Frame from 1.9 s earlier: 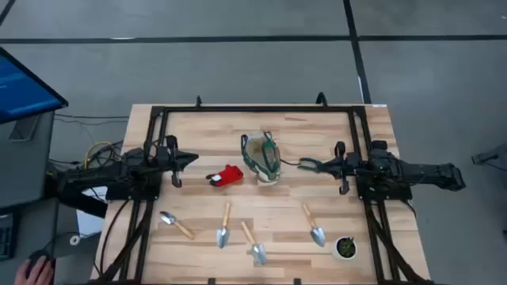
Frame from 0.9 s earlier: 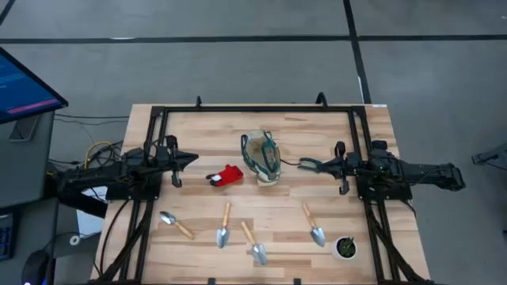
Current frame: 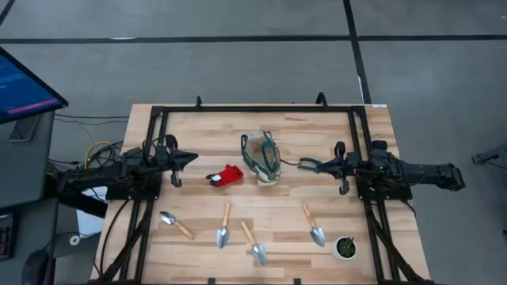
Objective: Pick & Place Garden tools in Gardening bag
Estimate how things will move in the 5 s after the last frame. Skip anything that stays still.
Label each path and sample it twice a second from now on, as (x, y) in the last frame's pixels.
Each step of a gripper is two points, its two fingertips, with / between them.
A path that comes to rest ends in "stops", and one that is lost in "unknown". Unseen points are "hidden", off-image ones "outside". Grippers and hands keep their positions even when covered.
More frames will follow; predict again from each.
red gardening glove: (225, 176) (225, 176) (225, 176) (225, 176) (225, 176) (225, 176) (226, 176) (227, 177) (228, 163) (227, 129) (244, 132)
robot's left gripper: (198, 155)/(198, 155) (192, 144)/(192, 144) (220, 140)/(220, 142) (234, 152)/(235, 157) (229, 155)/(231, 167) (229, 154)/(232, 167) (224, 162)/(228, 174) (221, 173)/(224, 185) (227, 176)/(229, 179) (229, 136)/(230, 137) (259, 139)/(259, 142)
robot's right gripper: (317, 166)/(317, 166) (317, 165)/(317, 165) (321, 154)/(321, 154) (321, 157)/(321, 153) (320, 159)/(320, 150) (319, 161)/(319, 151) stops

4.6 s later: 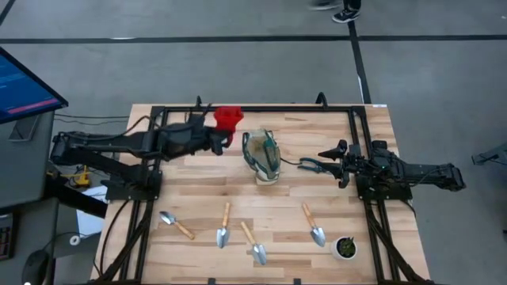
red gardening glove: (227, 122) (248, 135) (269, 147) (262, 148) (262, 157) (263, 157) (265, 157) (260, 158) stops
robot's left gripper: (230, 129)/(231, 130) (261, 141)/(262, 143) (264, 142)/(264, 145) (256, 140)/(255, 142) (258, 147)/(256, 149) (261, 145)/(257, 150) (265, 140)/(256, 151) (259, 119)/(256, 135) (220, 91)/(229, 106) (216, 106)/(224, 120) (217, 119)/(225, 133)
robot's right gripper: (318, 163)/(318, 154) (317, 163)/(318, 154) (317, 163)/(317, 155) (317, 162)/(317, 155) (317, 162)/(317, 155) (317, 162)/(317, 155) (317, 162)/(317, 155) (317, 162)/(317, 155) (318, 154)/(320, 145) (307, 159)/(310, 151) (309, 190)/(312, 185)

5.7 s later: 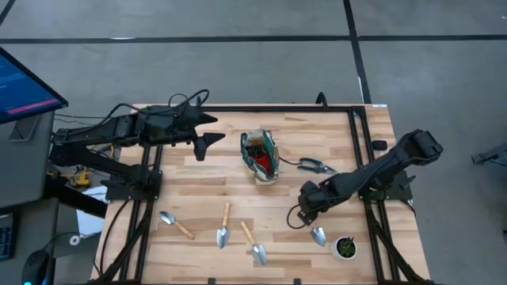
wooden-handled trowel: (314, 226) (314, 226) (311, 199) (307, 173) (292, 145) (275, 127) (272, 129) (267, 136) (266, 137) (266, 136) (269, 132)
robot's left gripper: (218, 119)/(225, 134) (217, 118)/(225, 133) (217, 118)/(225, 133) (217, 119)/(225, 133) (218, 120)/(225, 135) (220, 108)/(227, 120) (217, 99)/(225, 110) stops
robot's right gripper: (307, 215)/(314, 208) (308, 216)/(313, 211) (308, 212)/(310, 210) (290, 167)/(291, 165) (284, 117)/(284, 114) (274, 116)/(273, 113) (272, 117)/(271, 114) (269, 120)/(268, 117) (268, 125)/(266, 121) (265, 126)/(263, 123) (267, 123)/(265, 119)

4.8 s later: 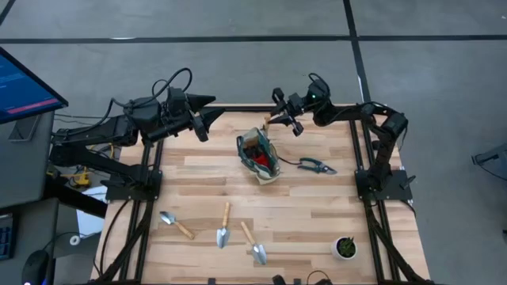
wooden-handled trowel: (266, 133) (273, 131) (270, 155) (252, 158) (250, 150) (249, 153) (248, 153) (249, 152) (251, 149) (255, 149) (254, 154)
robot's left gripper: (215, 97)/(224, 107) (224, 105)/(233, 116) (231, 114)/(240, 126) (213, 110)/(220, 123) (216, 118)/(222, 133) (221, 121)/(227, 135) stops
robot's right gripper: (267, 121)/(265, 118) (275, 126)/(272, 122) (275, 153)/(271, 149) (249, 163)/(245, 161) (250, 150)/(246, 148) (249, 152)/(245, 150) (249, 152)/(245, 149) (249, 153)/(246, 151) (251, 147)/(247, 145) (257, 146)/(253, 144) (254, 153)/(250, 151)

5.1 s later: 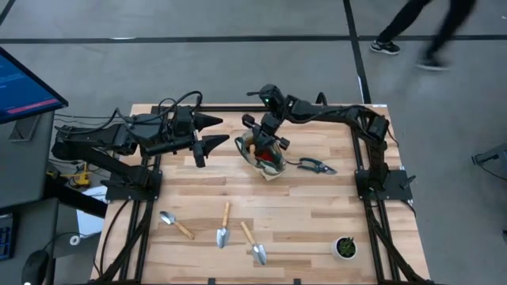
red gardening glove: (265, 156) (265, 152) (263, 151) (263, 151) (263, 151) (263, 151) (263, 151) (263, 150) (263, 150) (266, 147) (273, 147)
green and beige gardening bag: (261, 154) (262, 149) (262, 149) (262, 149) (262, 149) (262, 149) (262, 148) (262, 148) (263, 148) (266, 147) (273, 149)
wooden-handled trowel: (253, 154) (256, 142) (260, 130) (259, 133) (258, 129) (254, 130) (250, 132) (244, 132) (231, 122) (244, 124) (254, 128)
robot's left gripper: (223, 120)/(229, 135) (232, 122)/(240, 136) (248, 122)/(258, 138) (256, 115)/(267, 130) (257, 119)/(264, 128) (260, 120)/(263, 125) (258, 119)/(260, 122) (239, 123)/(241, 125) (232, 116)/(233, 118) (245, 115)/(246, 117) (257, 123)/(257, 125)
robot's right gripper: (253, 151)/(250, 149) (258, 140)/(255, 137) (263, 125)/(260, 121) (261, 133)/(257, 129) (261, 125)/(258, 121) (260, 130)/(257, 127) (269, 117)/(264, 109) (317, 102)/(311, 93) (316, 105)/(310, 98) stops

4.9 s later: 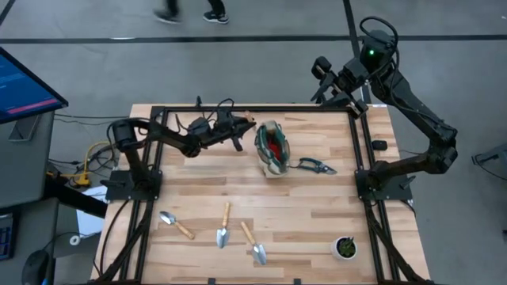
wooden-handled trowel: (253, 127) (258, 137) (260, 144) (257, 148) stops
robot's left gripper: (255, 121)/(256, 123) (260, 129)/(261, 131) (262, 136)/(262, 139) (262, 136)/(263, 141) (261, 131)/(264, 142) (257, 123)/(261, 135) (244, 124)/(246, 128) (252, 136)/(252, 136) (254, 137)/(254, 137) (242, 127)/(243, 128) (220, 150)/(220, 150)
robot's right gripper: (317, 108)/(311, 101) (317, 109)/(311, 102) (317, 109)/(311, 102) (318, 110)/(312, 104) (318, 110)/(312, 104) (318, 110)/(312, 104) (318, 110)/(312, 104) (318, 110)/(312, 104) (313, 107)/(307, 101) (304, 110)/(303, 105) (307, 139)/(307, 136)

